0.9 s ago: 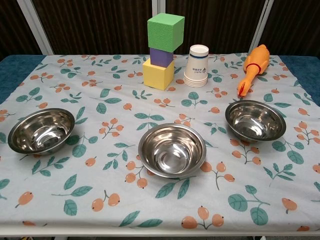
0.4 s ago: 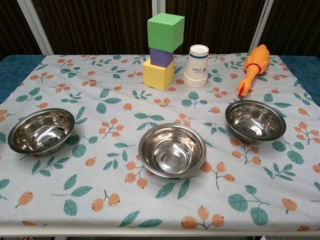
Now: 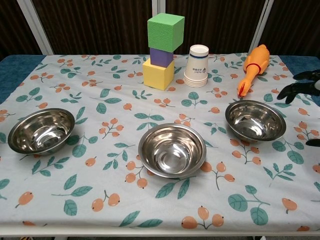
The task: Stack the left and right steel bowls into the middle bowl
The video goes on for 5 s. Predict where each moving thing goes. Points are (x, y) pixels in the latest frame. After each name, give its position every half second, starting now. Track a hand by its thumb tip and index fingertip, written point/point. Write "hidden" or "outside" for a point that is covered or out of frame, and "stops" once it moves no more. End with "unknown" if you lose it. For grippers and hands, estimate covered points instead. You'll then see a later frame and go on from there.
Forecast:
steel bowl: (255, 121) (255, 121) (255, 121) (257, 117) (246, 109) (208, 109) (175, 131) (169, 147) stops
left robot hand: outside outside outside outside outside outside outside outside outside (0, 161)/(35, 134) (18, 163)/(44, 140)
right robot hand: (306, 143)/(278, 98) (271, 151)/(247, 119) (259, 145)/(250, 131) (258, 140)/(255, 131) (245, 134)/(245, 128) (209, 138)/(209, 132) (188, 160)/(175, 143) (200, 168)/(167, 135) (234, 87)/(210, 42) (267, 47)/(262, 4) (281, 46)/(271, 3)

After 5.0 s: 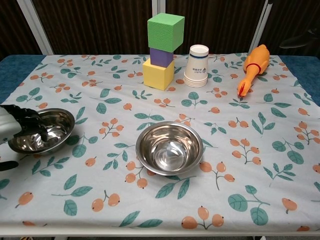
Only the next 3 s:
steel bowl: (42, 131) (46, 129) (51, 123) (88, 124) (148, 129) (171, 134) (172, 145)
left robot hand: (18, 164)/(45, 140) (31, 152)/(35, 145) (35, 148)/(35, 143) (67, 152)/(67, 147) (120, 156)/(123, 151) (142, 150)/(163, 135) (94, 130)/(123, 105)
right robot hand: (280, 46)/(270, 3) (288, 48)/(282, 3) (295, 46)/(289, 1) outside outside outside outside

